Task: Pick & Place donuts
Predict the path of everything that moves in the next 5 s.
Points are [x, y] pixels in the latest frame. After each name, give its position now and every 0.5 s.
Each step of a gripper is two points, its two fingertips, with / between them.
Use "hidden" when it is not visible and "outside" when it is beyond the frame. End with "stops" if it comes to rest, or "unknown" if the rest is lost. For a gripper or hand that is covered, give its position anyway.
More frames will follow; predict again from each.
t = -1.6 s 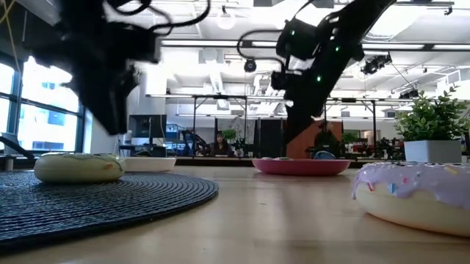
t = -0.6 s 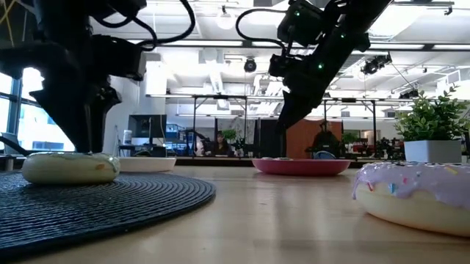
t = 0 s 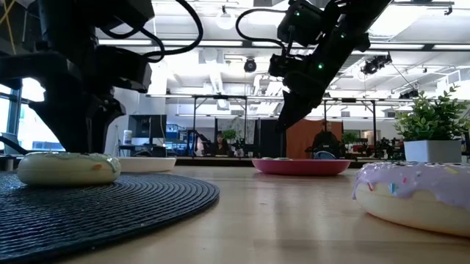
pale green frosted donut: [69, 169] [99, 159] [128, 148] [147, 146] [150, 155] stops
purple frosted donut: [430, 198] [430, 198] [430, 198] [430, 198] [430, 198] [430, 198] [430, 200] [430, 201] [394, 196] [274, 145] [172, 114]
robot's left gripper: [96, 167]/[85, 168] [105, 138]/[105, 138] [143, 106]/[143, 106] [151, 141]/[151, 141] [147, 143]/[149, 145] [153, 141]/[156, 144] [161, 140]/[165, 141] [161, 140]/[165, 141] [161, 139]/[165, 141] [162, 128]/[166, 130] [173, 76]/[179, 76]
robot's right gripper: [276, 133]/[277, 132] [275, 132]/[277, 132] [273, 131]/[275, 131] [270, 129]/[272, 129] [270, 111]/[266, 115] [386, 135]/[365, 143] [447, 166]/[411, 179] [422, 161]/[396, 176] [424, 192]/[414, 196] [232, 135]/[232, 136] [194, 103]/[194, 103]

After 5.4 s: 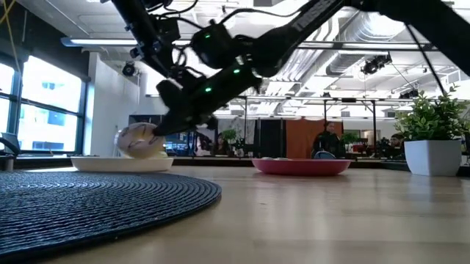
purple frosted donut: [140, 141] [131, 139] [143, 151] stops
white frosted donut: hidden hidden hidden hidden hidden hidden hidden hidden hidden [244, 61] [167, 89]
robot's left gripper: [169, 77]/[175, 76] [164, 80]/[170, 79] [165, 80]/[170, 79] [164, 80]/[170, 79] [166, 80]/[171, 79] [170, 79]/[175, 76] [175, 75]/[179, 71] [177, 72]/[181, 69] [174, 74]/[178, 71] [163, 76]/[166, 73] [149, 61]/[154, 62]
robot's right gripper: [156, 131]/[156, 131] [144, 127]/[145, 127] [157, 143]/[159, 143] [145, 131]/[153, 134] [192, 80]/[197, 81] [370, 42]/[360, 52] outside outside outside [237, 49]/[237, 50] [158, 88]/[159, 89]

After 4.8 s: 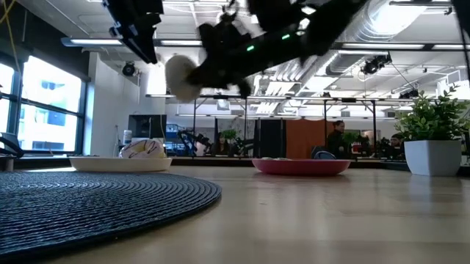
purple frosted donut: [142, 152] [142, 152] [144, 152] [146, 152] [148, 152] [149, 153] [149, 153] [152, 153] [156, 153] stops
white frosted donut: [183, 78] [135, 111] [117, 126] [120, 131] [122, 135] [120, 137] [114, 137] [114, 143] [114, 148] [114, 153] [113, 156]
white plate: [120, 164] [120, 164] [122, 164] [124, 164] [126, 164] [127, 164] [127, 164] [130, 164] [134, 164] stops
robot's left gripper: [150, 63]/[156, 63] [144, 64]/[148, 65] [110, 83]/[114, 83] [118, 104]/[122, 103] [115, 124]/[119, 123] [112, 125]/[113, 125] [106, 123]/[106, 123] [103, 127]/[103, 127] [97, 132]/[100, 135] [121, 100]/[125, 102] [122, 39]/[127, 35]
robot's right gripper: [186, 79]/[187, 80] [120, 102]/[121, 103] [127, 126]/[130, 127] [129, 131]/[134, 132] [127, 130]/[132, 131] [120, 127]/[130, 130] [131, 115]/[143, 118] [196, 76]/[200, 78] [241, 0]/[244, 6] outside/[252, 2] [310, 13]/[309, 15]

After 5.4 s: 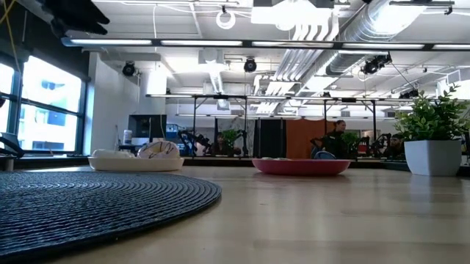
robot's left gripper: [109, 34]/[110, 26] [132, 56]/[131, 47] [136, 73]/[133, 64] [136, 82]/[132, 74] [131, 103]/[129, 96] stops
robot's right gripper: outside [358, 11]/[354, 16] [372, 33]/[367, 37] stops

